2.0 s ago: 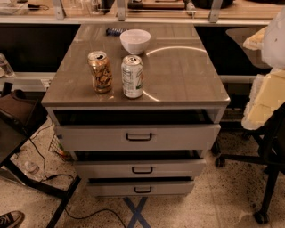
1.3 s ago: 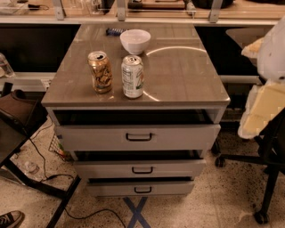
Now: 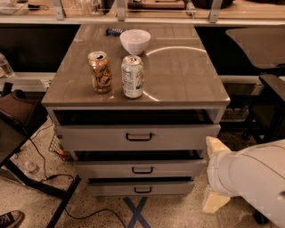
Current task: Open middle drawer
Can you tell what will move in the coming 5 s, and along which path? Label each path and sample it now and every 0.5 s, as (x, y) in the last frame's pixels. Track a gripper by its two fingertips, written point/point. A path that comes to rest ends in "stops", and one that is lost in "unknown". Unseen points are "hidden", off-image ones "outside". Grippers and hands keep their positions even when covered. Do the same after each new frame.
robot gripper: (208, 138)/(208, 210) (203, 142)/(203, 212) (182, 155)/(186, 220) (165, 163)/(173, 223) (159, 166)/(164, 223) (155, 168)/(158, 223) (153, 170)/(155, 224) (147, 170)/(150, 222) (142, 169)/(146, 219) (143, 167)/(146, 214) (143, 171)/(145, 197)

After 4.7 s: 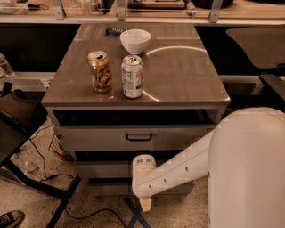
gray drawer with black handle: (140, 165) (140, 169) (140, 175) (140, 176) (140, 178) (140, 181) stops
robot gripper: (143, 167)/(146, 211) (143, 173)/(145, 191) (144, 184)/(145, 191) (145, 187)/(146, 193) (146, 191)/(147, 198) (147, 197)/(148, 204) (147, 203)/(148, 209) (148, 203)/(149, 209) (151, 201)/(152, 207) (159, 189)/(160, 194) (167, 175)/(168, 180)

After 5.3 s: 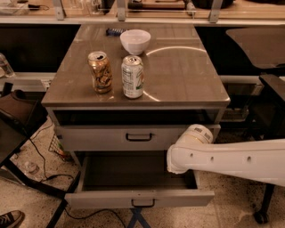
gray drawer with black handle: (140, 183) (140, 183) (140, 183) (140, 183) (140, 183) (140, 187) (139, 192) (139, 196) (139, 199) stops
robot gripper: (171, 166)/(172, 171) (174, 171)/(175, 176) (175, 174)/(176, 179) (176, 180)/(177, 185) (176, 184)/(178, 189) (177, 195)/(178, 200) (177, 205)/(178, 210) (176, 212)/(178, 217) (176, 221)/(178, 226) (176, 223)/(178, 226) (175, 220)/(179, 226)

